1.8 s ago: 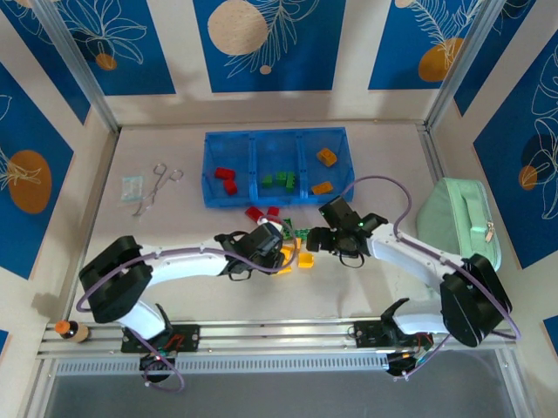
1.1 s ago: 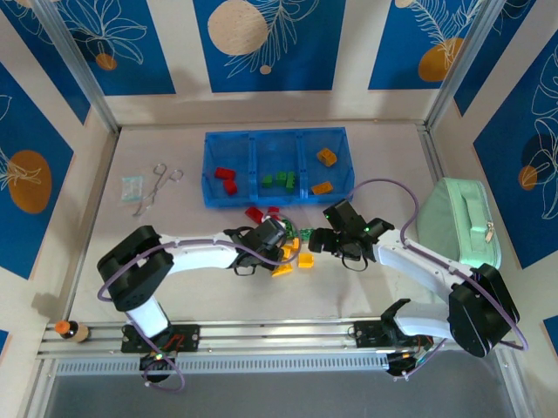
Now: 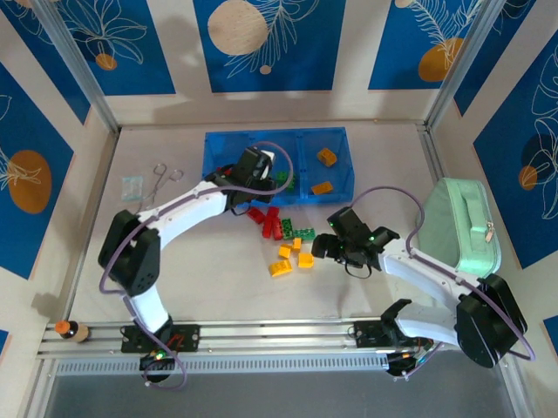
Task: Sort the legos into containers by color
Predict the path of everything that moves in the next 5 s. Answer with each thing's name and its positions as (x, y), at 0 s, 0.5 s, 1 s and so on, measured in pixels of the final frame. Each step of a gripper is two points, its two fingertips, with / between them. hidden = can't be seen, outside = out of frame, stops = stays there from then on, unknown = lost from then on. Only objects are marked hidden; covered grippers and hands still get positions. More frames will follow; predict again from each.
long green lego brick: (303, 234) (303, 234) (303, 234) (305, 234) (306, 234) (308, 234) stops
robot's left gripper: (260, 185)/(269, 188) (261, 163)/(273, 166) (249, 167)/(268, 171) (234, 213)/(253, 217) (217, 239)/(237, 242) stops
robot's right gripper: (320, 249)/(345, 255) (322, 251)/(347, 256) (321, 252)/(347, 258) (307, 235)/(333, 240) (299, 231)/(321, 234) (302, 230)/(320, 233) (311, 230)/(328, 235) (316, 229)/(334, 234) (313, 230)/(330, 235) (311, 230)/(329, 235) (309, 233)/(327, 238)

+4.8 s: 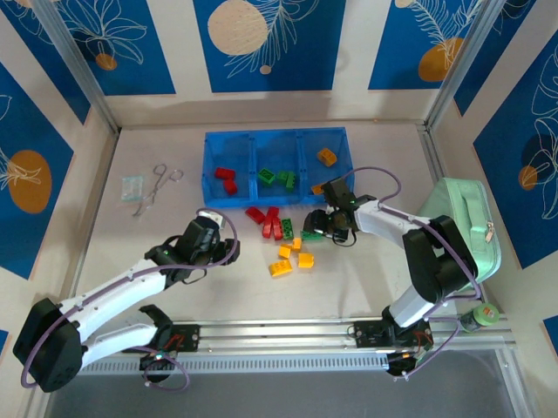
long green lego brick: (311, 235) (312, 235) (308, 221) (296, 191) (281, 180) (279, 188) stops
robot's left gripper: (216, 243)/(235, 245) (216, 243)/(235, 245) (216, 243)/(235, 245) (210, 242)/(229, 244) (197, 243)/(218, 245) (213, 245)/(233, 247) (247, 234)/(266, 238) (258, 230)/(274, 233) (261, 230)/(268, 232) (244, 215)/(250, 216) (220, 179)/(226, 179)
robot's right gripper: (310, 230)/(328, 235) (310, 234)/(325, 238) (312, 230)/(324, 232) (296, 185)/(308, 187) (275, 178)/(295, 179) (278, 178)/(304, 179) (303, 206)/(328, 209) (328, 225)/(353, 231) (332, 226)/(355, 233) (331, 234)/(354, 242) (325, 239)/(347, 246)

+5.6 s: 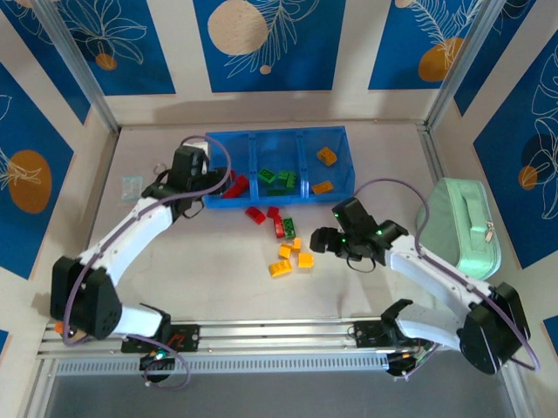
rounded red lego brick: (279, 227) (279, 227) (275, 229) (271, 231) (263, 225) (242, 187) (231, 189) (224, 190) hidden hidden hidden
red lego brick: (255, 214) (255, 214) (255, 214) (255, 214) (255, 214) (255, 214) (255, 214) (255, 214) (255, 214) (255, 214) (248, 223)
robot's left gripper: (204, 177)/(225, 175) (202, 224)/(221, 223) (199, 240)/(218, 238) (198, 241)/(217, 239) (197, 241)/(216, 239) (194, 241)/(212, 239) (193, 245)/(212, 244) (211, 241)/(232, 240) (231, 224)/(252, 221) (238, 215)/(256, 212) (238, 216)/(256, 213)
robot's right gripper: (317, 244)/(341, 248) (280, 221)/(297, 219) (272, 225)/(286, 221) (266, 231)/(278, 227) (266, 229)/(273, 226) (243, 184)/(251, 182) (235, 173)/(256, 169) (256, 177)/(277, 173) (304, 204)/(324, 205) (325, 212)/(344, 216) (327, 212)/(346, 217)

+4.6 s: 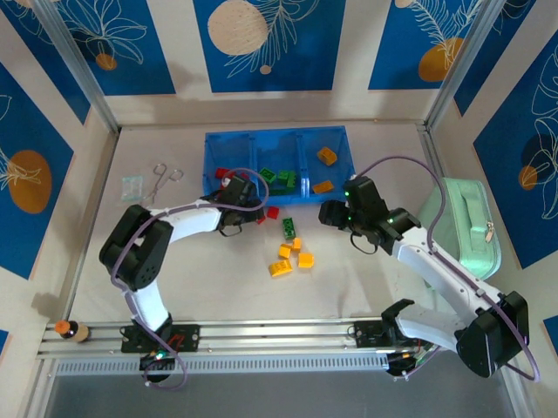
red lego brick: (255, 214) (247, 226) (239, 237) (237, 239) hidden hidden (231, 184) hidden (231, 183) stops
robot's left gripper: (239, 214)/(257, 211) (238, 218)/(255, 215) (221, 230)/(241, 228) (222, 238)/(245, 234) (228, 238)/(242, 236) (230, 224)/(239, 223) (225, 176)/(236, 174) (231, 175)/(254, 176) (259, 209)/(278, 214) (262, 213)/(279, 218) (266, 212)/(280, 216)
robot's right gripper: (326, 212)/(345, 216) (328, 212)/(346, 216) (324, 213)/(341, 217) (324, 215)/(342, 219) (328, 221)/(346, 225) (330, 222)/(348, 226) (333, 226)/(350, 231) (334, 229)/(350, 234) (334, 231)/(350, 236) stops

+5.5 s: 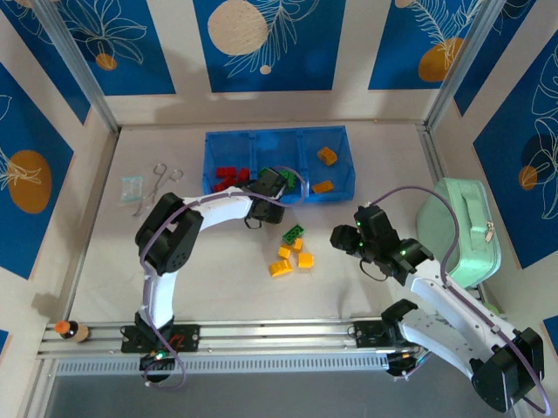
dark green lego brick: (293, 233) (293, 233) (293, 233) (293, 233) (293, 233) (293, 233) (291, 233) (287, 219) (284, 197) (284, 193) (284, 188)
robot's left gripper: (267, 213)/(277, 216) (251, 213)/(260, 215) (230, 192)/(239, 192) (223, 167)/(245, 168) (218, 200)/(241, 202) (209, 239)/(230, 239) (206, 246)/(227, 246) (205, 244)/(226, 244) (208, 245)/(228, 245) (218, 247)/(237, 251) (239, 250)/(258, 259)
robot's right gripper: (338, 235)/(353, 240) (338, 234)/(353, 239) (336, 236)/(351, 241) (332, 238)/(352, 244) (309, 229)/(335, 234) (285, 227)/(306, 229) (284, 232)/(302, 234) (284, 219)/(292, 219) (282, 171)/(291, 171) (279, 167)/(301, 167) (289, 186)/(315, 186)

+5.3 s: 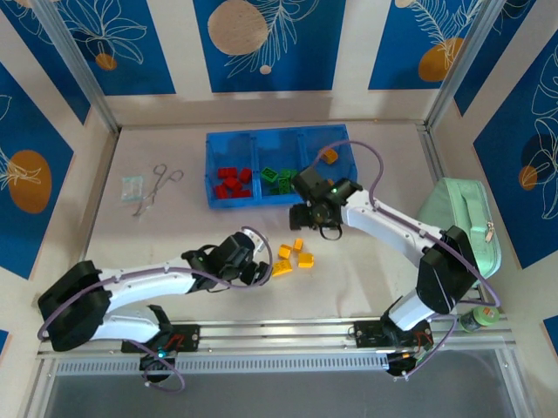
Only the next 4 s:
square yellow lego brick: (305, 259) (305, 259) (305, 259) hidden (327, 172) (322, 170) (317, 164) (314, 158) (312, 152)
robot's left gripper: (250, 258)/(268, 269) (253, 260)/(271, 270) (252, 260)/(270, 270) (250, 260)/(268, 270) (251, 261)/(269, 271) (245, 263)/(263, 273) (243, 264)/(261, 274) (246, 267)/(264, 278) (246, 269)/(264, 279)
robot's right gripper: (299, 222)/(325, 221) (298, 254)/(322, 253) (299, 261)/(316, 260) (303, 251)/(316, 250) (323, 187)/(336, 190) (321, 164)/(335, 166) (316, 166)/(340, 169) (302, 214)/(327, 213) (293, 237)/(311, 236)

